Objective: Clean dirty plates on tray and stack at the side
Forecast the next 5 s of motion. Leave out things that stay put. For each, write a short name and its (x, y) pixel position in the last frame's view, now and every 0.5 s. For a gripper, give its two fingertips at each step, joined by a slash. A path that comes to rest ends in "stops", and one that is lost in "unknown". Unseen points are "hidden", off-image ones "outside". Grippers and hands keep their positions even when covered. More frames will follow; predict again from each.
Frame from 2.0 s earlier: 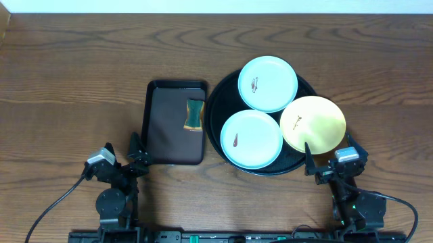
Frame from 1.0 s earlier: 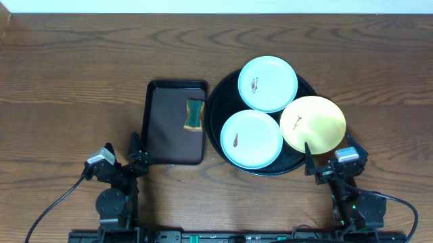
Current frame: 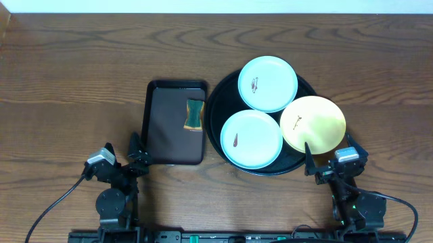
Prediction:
robot's left gripper: (109, 144)/(134, 134) (112, 142)/(137, 133) (101, 136)/(133, 128) (120, 113)/(150, 101) (123, 126)/(150, 117) (129, 131)/(152, 124) (140, 128)/(163, 123) (138, 127)/(161, 122) (145, 122)/(167, 117) (164, 116)/(185, 114) (176, 115)/(195, 115)
robot's right gripper: (307, 143)/(344, 134) (306, 142)/(344, 134) (321, 138)/(365, 125) (307, 97)/(342, 91) (288, 114)/(298, 114) (268, 122)/(288, 122) (276, 139)/(283, 140) (279, 147)/(283, 148) (281, 148)/(282, 148) stops

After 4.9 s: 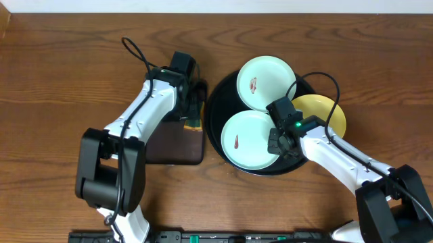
robot's left gripper: (175, 115)/(194, 114) (181, 115)/(199, 115) (181, 113)/(200, 112) (188, 117)/(199, 117) (176, 118)/(189, 119) (176, 113)/(191, 113) (176, 107)/(195, 107) (178, 105)/(194, 105) (183, 118)/(190, 118) (183, 125)/(188, 125) (180, 113)/(194, 112)

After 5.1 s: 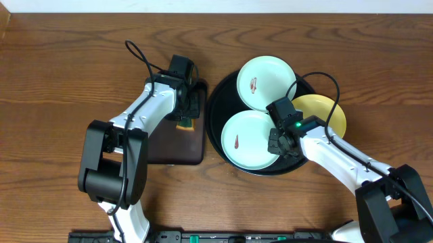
green and yellow sponge: (187, 116) (186, 115) (176, 102) hidden hidden hidden hidden hidden hidden hidden hidden
robot's left gripper: (180, 113)/(193, 112) (185, 111)/(187, 111) (169, 96)/(170, 96) (162, 84)/(163, 84) (151, 85)/(153, 85) (144, 82)/(145, 82) (143, 80)/(145, 80) (146, 82)/(147, 82) (150, 83)/(151, 83) (151, 84)/(152, 83) (162, 95)/(163, 95)
robot's right gripper: (281, 145)/(284, 146) (280, 145)/(285, 146) (277, 144)/(287, 145) (273, 141)/(288, 141) stops

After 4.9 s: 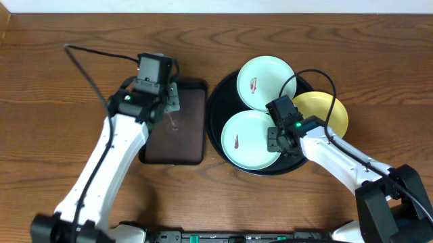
green and yellow sponge: hidden hidden hidden (170, 100) (170, 100) (169, 99) (177, 105) (219, 123) (234, 132) (234, 135) (237, 140)
robot's left gripper: (160, 93)/(161, 93) (162, 94)/(163, 94) (164, 95)/(166, 95) (166, 96)/(167, 96) (166, 97)/(168, 97) (165, 94)/(167, 94) (179, 97)/(181, 97) (222, 118)/(223, 119) (236, 125)/(237, 125) (232, 131)/(233, 132) (239, 139)/(240, 139)
robot's right gripper: (273, 141)/(288, 142) (273, 141)/(288, 142) (275, 141)/(287, 142) (281, 142)/(281, 142) stops

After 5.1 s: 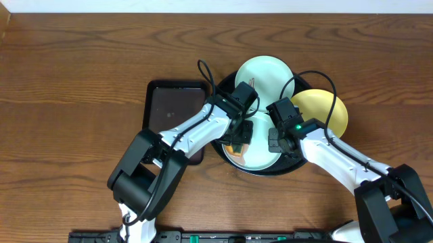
green and yellow sponge: (237, 142) (258, 143) (220, 117) (202, 120) (185, 122) (181, 122) stops
mint plate with thin red streak: (253, 140) (252, 140) (252, 140) (254, 138) (256, 135) (267, 124) (279, 110) (303, 99) (343, 94) (383, 89) (397, 98)
robot's left gripper: (241, 141)/(242, 141) (261, 137)/(262, 137) (213, 114)/(214, 114) (178, 118)/(179, 118) (168, 119)/(189, 119) stops
robot's right gripper: (282, 141)/(282, 141) (282, 142)/(282, 142) (280, 142)/(283, 142) (281, 144)/(281, 144) (283, 133)/(283, 133) (306, 109)/(306, 109) (300, 97)/(300, 97) (301, 96)/(301, 96) (298, 98)/(298, 98) (392, 84)/(392, 84) (427, 117)/(427, 117)

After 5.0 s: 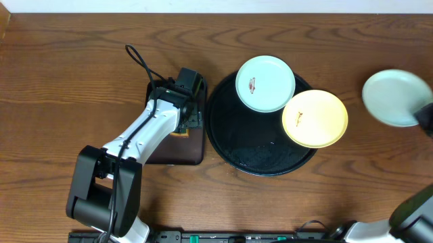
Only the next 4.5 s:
green and yellow sponge: (181, 122) (181, 122) (181, 122) (182, 124) (182, 124) (182, 124) (182, 124) (181, 124) (179, 124) (161, 94)
mint plate with thin red streak: (397, 98) (373, 109) stops
mint plate with red smudge: (265, 84) (265, 84) (265, 84) (265, 86) (264, 91) (254, 99) (241, 115) (241, 118) (243, 118) (243, 122)
robot's left gripper: (165, 119)/(191, 118) (165, 119)/(191, 118) (167, 115)/(192, 115) (168, 122)/(191, 122) (168, 122)/(191, 122) (168, 123)/(191, 123) (172, 118)/(189, 118) (171, 118)/(184, 117) (178, 122)/(179, 122) (157, 92)/(159, 91)
robot's right gripper: (427, 117)/(427, 117) (397, 114)/(404, 120) (324, 78)/(338, 79) (287, 77)/(302, 75) (292, 84)/(292, 84) (282, 90)/(282, 90) (267, 108)/(267, 108) (270, 109)/(270, 109) (272, 109)/(272, 109) (273, 114)/(273, 114)

